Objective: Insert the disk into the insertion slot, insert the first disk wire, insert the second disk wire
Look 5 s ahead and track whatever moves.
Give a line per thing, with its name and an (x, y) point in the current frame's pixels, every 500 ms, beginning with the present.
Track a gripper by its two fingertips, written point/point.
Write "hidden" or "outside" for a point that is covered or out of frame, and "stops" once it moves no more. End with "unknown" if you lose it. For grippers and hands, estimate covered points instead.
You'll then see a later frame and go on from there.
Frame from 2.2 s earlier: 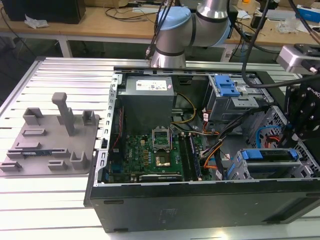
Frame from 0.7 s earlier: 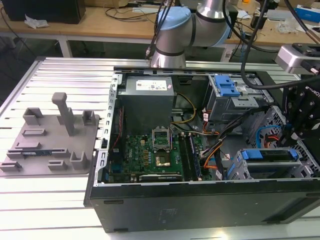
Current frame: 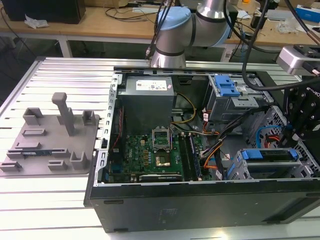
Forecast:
gripper: (287, 141)/(289, 143) (287, 142)/(288, 144) (286, 142)/(288, 145) (286, 143)/(287, 145) (286, 143)/(287, 145) (285, 143)/(287, 146) (285, 144)/(286, 146) (285, 145)/(286, 147) stops

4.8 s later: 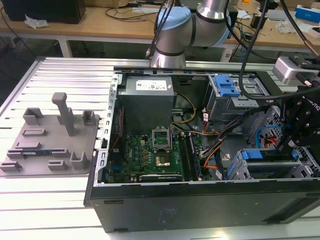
gripper: (284, 147)/(286, 149) (284, 147)/(286, 150) (284, 148)/(286, 151) (284, 148)/(286, 151) (289, 141)/(292, 147) (292, 138)/(296, 143) (293, 137)/(297, 143) (293, 137)/(297, 143) (293, 137)/(296, 143) (292, 138)/(296, 144) (293, 134)/(298, 139)

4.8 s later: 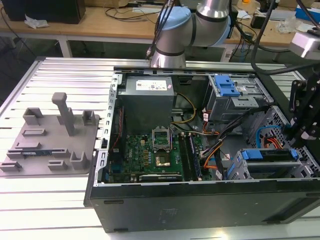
gripper: (293, 139)/(297, 144) (301, 125)/(306, 130) (304, 119)/(310, 123) (299, 113)/(305, 117) (297, 113)/(305, 118) (292, 114)/(300, 118) (288, 115)/(295, 120) (286, 119)/(293, 124) (287, 122)/(294, 128) (284, 126)/(292, 131) (285, 127)/(290, 131)

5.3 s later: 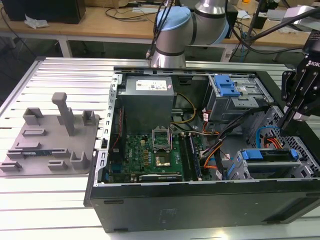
blue SATA data cable: (267, 130) (267, 131) (266, 132) (266, 133) (261, 132) (258, 131) (258, 130) (258, 131) (258, 132) stops
gripper: (286, 128)/(288, 130) (285, 129)/(287, 131) (285, 131)/(287, 133) (286, 133)/(288, 135) (278, 132)/(280, 134) (271, 126)/(272, 128) (274, 125)/(275, 128) (274, 128)/(275, 130) (274, 132)/(276, 134) (276, 137)/(277, 139) (276, 137)/(277, 140)

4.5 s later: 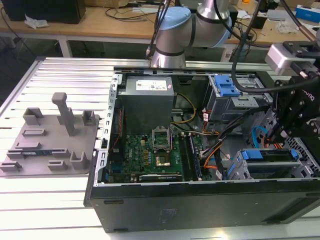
gripper: (276, 137)/(277, 139) (276, 137)/(277, 140) (276, 137)/(277, 140) (276, 139)/(278, 142) (276, 141)/(278, 144) (276, 143)/(278, 146) stops

